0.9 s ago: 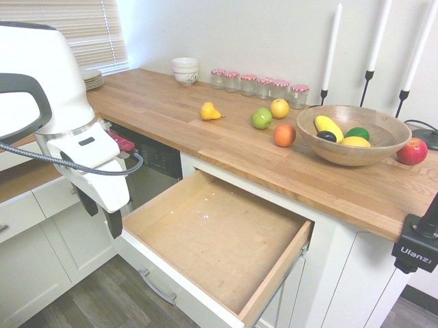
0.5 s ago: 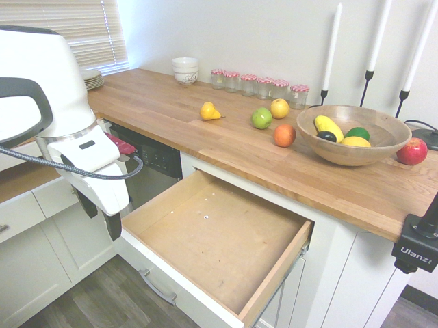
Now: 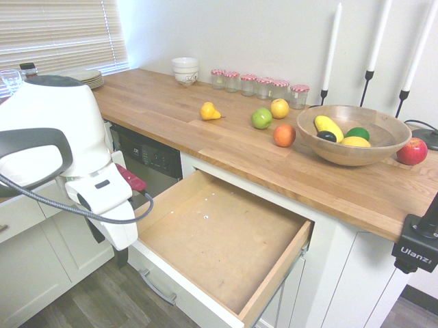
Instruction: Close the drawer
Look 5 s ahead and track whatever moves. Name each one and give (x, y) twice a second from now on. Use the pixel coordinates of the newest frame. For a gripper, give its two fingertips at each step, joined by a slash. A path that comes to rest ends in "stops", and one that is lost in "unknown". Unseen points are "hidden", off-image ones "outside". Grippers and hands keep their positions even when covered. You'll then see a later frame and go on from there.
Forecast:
white wooden drawer with metal handle: (216, 243) (216, 243) (216, 243) (216, 243) (216, 243) (216, 243) (216, 243) (216, 243) (217, 243) (221, 239) (232, 230)
gripper: (125, 264)/(106, 242) (137, 301)/(119, 277) (141, 326)/(124, 300) (155, 322)/(135, 299) (158, 324)/(138, 302) (163, 318)/(142, 296) (163, 312)/(147, 296) (158, 312)/(149, 303) (153, 309)/(152, 308) (163, 298)/(163, 298) (178, 276)/(178, 276)

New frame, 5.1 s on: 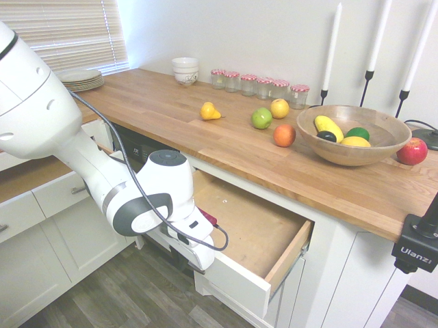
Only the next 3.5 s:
white wooden drawer with metal handle: (235, 227) (245, 217) (252, 210) (257, 206) (260, 202) (263, 200) stops
gripper: (182, 268)/(182, 268) (198, 248)/(198, 248) (212, 240)/(212, 240) (221, 236)/(221, 236) (229, 232)/(229, 232) (230, 228)/(230, 228) (230, 228)/(230, 228) (221, 229)/(215, 225)

